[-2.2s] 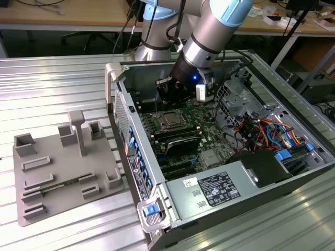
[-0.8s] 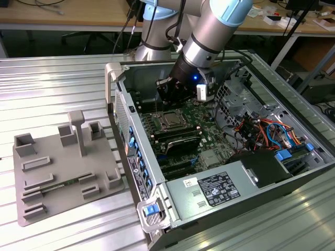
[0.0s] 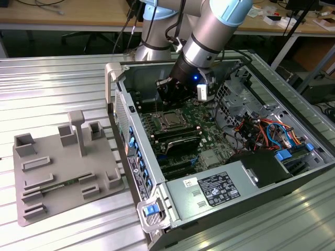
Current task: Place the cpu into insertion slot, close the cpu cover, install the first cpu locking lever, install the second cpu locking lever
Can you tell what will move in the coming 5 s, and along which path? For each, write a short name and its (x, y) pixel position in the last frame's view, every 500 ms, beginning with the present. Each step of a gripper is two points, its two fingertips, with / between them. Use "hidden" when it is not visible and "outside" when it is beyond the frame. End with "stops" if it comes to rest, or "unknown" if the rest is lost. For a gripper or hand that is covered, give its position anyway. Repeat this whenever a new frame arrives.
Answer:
gripper: (166, 107)/(166, 107) (166, 108)/(166, 108) (166, 108)/(166, 108) (169, 108)/(168, 108) (172, 108)/(171, 108) (175, 108)/(175, 108) (178, 107)/(178, 107) stops

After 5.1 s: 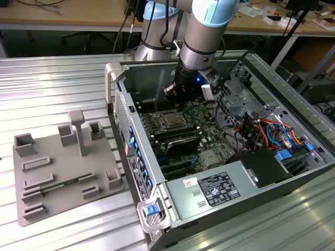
gripper: (179, 108)/(178, 108) (177, 108)/(177, 108) (177, 108)/(177, 108) (178, 106)/(177, 106) (178, 106)/(177, 106) (177, 106)/(176, 106) (174, 106)/(174, 106) (172, 107)/(172, 107) (170, 107)/(170, 107) (169, 107)/(168, 107) (167, 108)/(166, 108)

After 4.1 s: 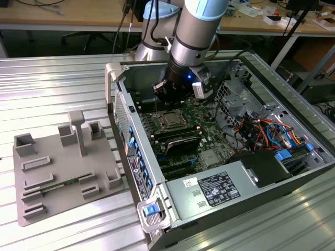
gripper: (170, 107)/(169, 107) (168, 107)/(168, 107) (166, 108)/(166, 108) (165, 108)/(165, 108) (161, 108)/(161, 108) (160, 107)/(160, 107) (159, 107)/(158, 107) (157, 106)/(157, 106) (155, 105)/(155, 105) (154, 103)/(154, 103) (154, 101)/(154, 101)

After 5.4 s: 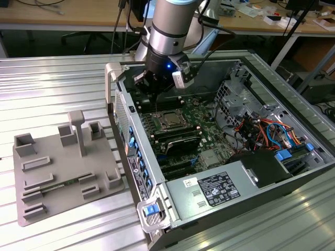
metal cpu locking lever: (156, 106) (156, 106) (157, 106) (157, 105) (157, 105) (159, 105) (162, 105) (166, 107) stops
gripper: (153, 100)/(153, 100) (154, 99)/(153, 99) (155, 99)/(154, 99) (155, 99)/(155, 99) (155, 99)/(155, 99) (158, 98)/(157, 98) (160, 98)/(160, 98) (162, 98)/(162, 98) stops

